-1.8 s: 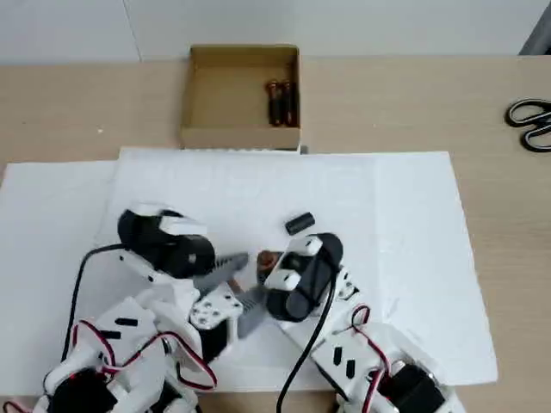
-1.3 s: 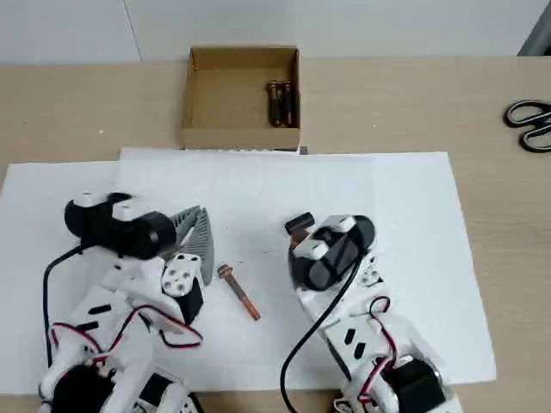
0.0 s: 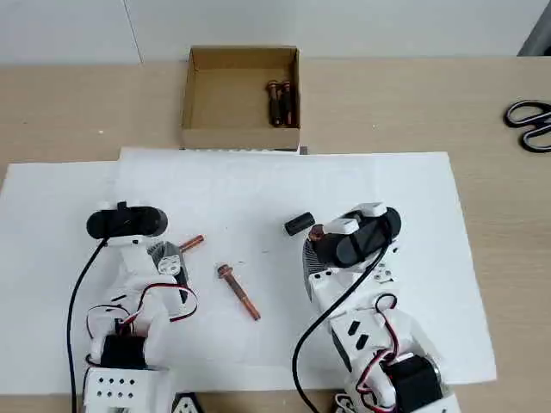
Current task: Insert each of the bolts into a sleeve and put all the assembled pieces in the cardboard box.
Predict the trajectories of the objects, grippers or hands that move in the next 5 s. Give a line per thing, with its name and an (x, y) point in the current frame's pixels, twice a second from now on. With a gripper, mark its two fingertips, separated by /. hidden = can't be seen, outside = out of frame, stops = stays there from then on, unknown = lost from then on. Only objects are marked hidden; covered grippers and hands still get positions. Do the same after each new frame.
copper bolt: (319, 242) (316, 229) (320, 180) (319, 142) (319, 128) (316, 113) (314, 107) (310, 101) (300, 96) (289, 91) (279, 94)
black sleeve: (319, 246) (316, 233) (320, 182) hidden hidden hidden hidden hidden hidden hidden hidden
right gripper: (307, 242)/(326, 237) (304, 230)/(323, 225) (307, 181)/(327, 177) (307, 145)/(327, 142) (308, 132)/(327, 128) (304, 116)/(323, 113) (302, 110)/(320, 106) (298, 104)/(316, 100) (288, 99)/(305, 94) (278, 93)/(294, 88) (274, 93)/(295, 87)

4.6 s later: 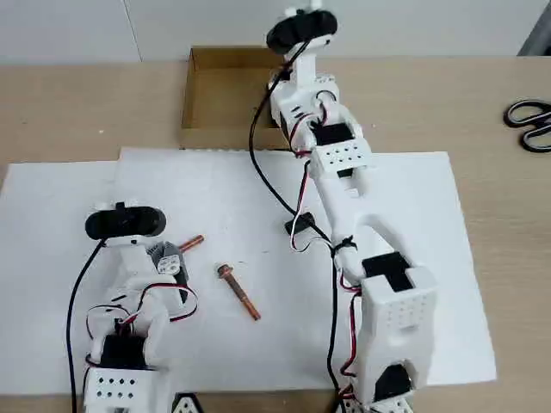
copper bolt: (287, 90) (277, 95) (268, 100) (261, 104) (268, 105) (275, 105) stops
black sleeve: hidden hidden hidden (264, 116) (270, 116) (276, 116) stops
right gripper: (275, 92)/(292, 87) (273, 93)/(295, 87) (271, 95)/(299, 87) (271, 101)/(302, 93) (276, 131)/(305, 124) (282, 160)/(307, 154) (283, 166)/(309, 168) (282, 170)/(308, 179) (276, 185)/(304, 196) (270, 200)/(300, 213) (271, 216)/(302, 225)

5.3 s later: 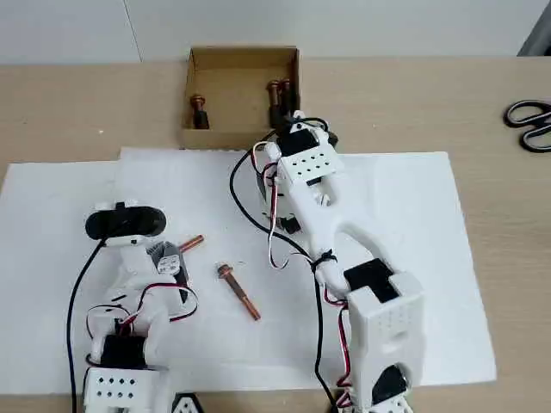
black sleeve: (300, 224) (300, 224) (298, 223) (295, 220) (295, 217) (297, 215) (298, 201) (303, 186) (314, 214) (329, 239) (351, 247)
left gripper: (164, 243)/(170, 243) (164, 243)/(170, 243) (164, 243)/(170, 243) (164, 243)/(170, 243) (164, 243)/(170, 243) (164, 243)/(170, 243) (157, 236)/(165, 236) (142, 218)/(150, 218) (145, 215)/(153, 213) (185, 263)/(198, 257) (208, 279)/(238, 272)
right gripper: (273, 224)/(304, 231) (273, 226)/(304, 232) (277, 224)/(304, 231) (282, 218)/(302, 226) (284, 214)/(303, 222) (287, 210)/(306, 218) (287, 195)/(306, 204) (294, 181)/(313, 189) (305, 208)/(324, 217) (319, 233)/(339, 243) (342, 241)/(362, 251)

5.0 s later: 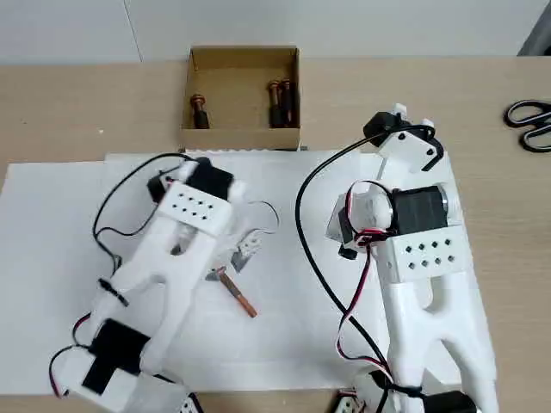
copper bolt: (233, 290) (233, 290) (233, 290) (232, 281) (228, 239) (223, 196) (206, 181) (193, 191) (193, 223) (209, 233) (214, 240)
black sleeve: (351, 247) (351, 247) (351, 247) (349, 246) (338, 243) (326, 239) (310, 282) (295, 277) (240, 267) (237, 270) (236, 271)
copper bolt: (168, 256) hidden hidden hidden hidden hidden (158, 250) hidden hidden (158, 250) (158, 250)
left gripper: (208, 279)/(238, 272) (213, 294)/(236, 286) (217, 295)/(238, 286) (219, 285)/(237, 276) (215, 240)/(233, 233) (212, 194)/(229, 189) (194, 173)/(215, 169) (181, 179)/(201, 174) (182, 213)/(199, 208) (197, 225)/(217, 218) (201, 233)/(221, 226)
right gripper: (342, 241)/(362, 251) (342, 241)/(362, 251) (342, 241)/(362, 251) (339, 241)/(359, 250) (326, 242)/(349, 244) (313, 243)/(338, 237) (296, 288)/(319, 277) (266, 282)/(285, 268) (235, 276)/(251, 262) (229, 277)/(245, 263) (228, 278)/(244, 264)

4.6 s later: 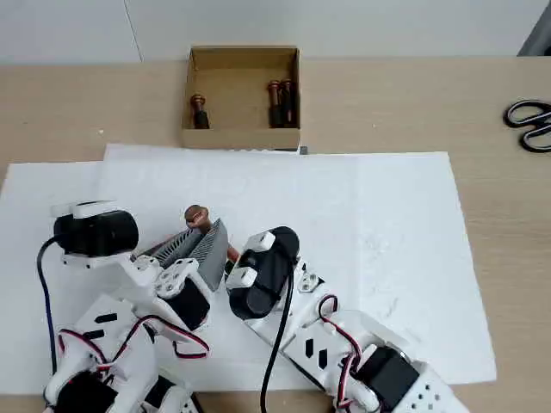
copper bolt: (213, 234) (214, 242) (220, 255) (232, 261) (249, 254) (259, 250) (283, 238) (288, 236) hidden hidden hidden
left gripper: (201, 227)/(220, 219) (201, 235)/(222, 228) (210, 247)/(230, 241) (213, 253)/(239, 251) (200, 246)/(241, 250) (182, 239)/(203, 242) (180, 215)/(188, 215) (202, 224)/(211, 224) (211, 229)/(220, 230) (216, 232)/(224, 233) (219, 234)/(227, 235)
right gripper: (228, 278)/(244, 264) (228, 278)/(244, 264) (226, 279)/(242, 265) (229, 276)/(245, 262) (243, 264)/(259, 251) (251, 257)/(268, 244) (272, 246)/(290, 235) (277, 244)/(295, 232) (277, 245)/(295, 234) (276, 247)/(294, 237) (283, 242)/(301, 232)

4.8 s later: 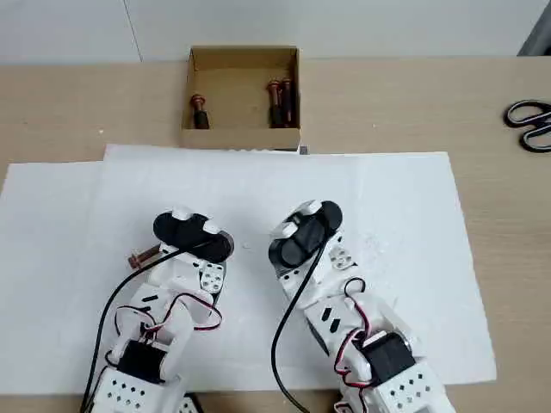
copper bolt: hidden hidden hidden hidden (302, 123) (269, 94) hidden hidden hidden hidden (257, 99)
right gripper: (275, 249)/(294, 238) (294, 232)/(312, 223) (312, 215)/(330, 207) (306, 178)/(324, 171) (293, 136)/(312, 130) (260, 97)/(277, 90) (247, 94)/(264, 87) (246, 98)/(281, 78) (264, 98)/(299, 79) (286, 97)/(317, 85) (308, 96)/(335, 90)

